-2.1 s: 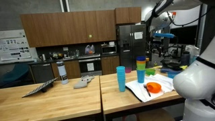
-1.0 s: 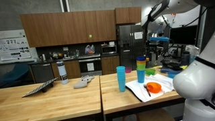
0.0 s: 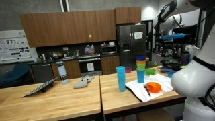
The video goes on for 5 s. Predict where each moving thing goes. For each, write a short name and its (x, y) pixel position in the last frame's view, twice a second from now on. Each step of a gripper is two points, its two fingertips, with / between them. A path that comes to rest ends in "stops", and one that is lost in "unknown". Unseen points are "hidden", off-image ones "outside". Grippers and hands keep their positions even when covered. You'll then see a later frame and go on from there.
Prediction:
gripper: (174, 57)/(163, 58) (190, 59)/(178, 61) (200, 62)/(187, 64) (200, 62)/(186, 64) (199, 63)/(186, 65) (199, 63)/(186, 65) (199, 63)/(186, 65) (199, 63)/(186, 65) (199, 63)/(186, 65) (199, 63)/(186, 65) (208, 63)/(194, 65)

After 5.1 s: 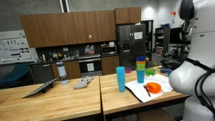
gripper: outside/(201, 66) outside/(204, 67) outside/(204, 67) outside/(205, 68) outside/(207, 70) (214, 66)/(201, 65) (207, 62)/(194, 60) (200, 63)/(188, 62) (196, 68)/(184, 68) (195, 69)/(184, 69) (197, 70)/(185, 71)

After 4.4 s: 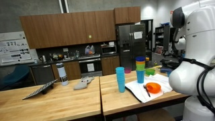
gripper: (195, 68)/(184, 69) (197, 70)/(185, 70) (198, 71)/(186, 72) (197, 71)/(186, 72) (197, 71)/(185, 72) (198, 72)/(186, 73) (200, 72)/(188, 73) (200, 73)/(188, 73) (197, 73)/(189, 74) (198, 73)/(190, 74) (200, 71)/(191, 72)

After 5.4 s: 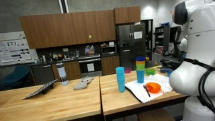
light blue plastic cup: hidden hidden hidden (180, 67) (179, 68) (178, 69) (177, 72) hidden hidden hidden hidden
blue plastic bowl: (173, 75) (173, 75) (173, 75) (173, 75) (173, 75) (173, 75) (173, 75) (173, 75) (171, 76) (168, 77) (167, 77)
gripper: (198, 70)/(190, 70) (192, 67)/(184, 67) (186, 65)/(179, 65) (184, 62)/(177, 64) (183, 62)/(176, 63) (182, 64)/(175, 65) (181, 65)/(174, 67) (179, 66)/(172, 68) (175, 70)/(169, 73) (173, 74)/(166, 78) (174, 74)/(166, 78)

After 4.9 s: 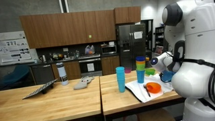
blue plastic bowl: (167, 77) (168, 74) (168, 72) stops
gripper: (174, 74)/(166, 78) (177, 75)/(169, 79) (191, 76)/(180, 78) (191, 74)/(180, 74) (191, 74)/(180, 75) (193, 74)/(181, 74) (205, 73)/(192, 71) (214, 70)/(200, 69) outside/(204, 74) outside/(208, 77) outside/(203, 76)

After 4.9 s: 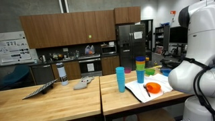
gripper: outside/(204, 76) outside/(202, 76) outside/(202, 79) (214, 82)/(201, 80) (210, 75)/(198, 74) (203, 69)/(191, 70) (200, 69)/(188, 69) (190, 72)/(179, 71) (188, 76)/(181, 74) (185, 77)/(184, 76) (185, 76)/(185, 76)

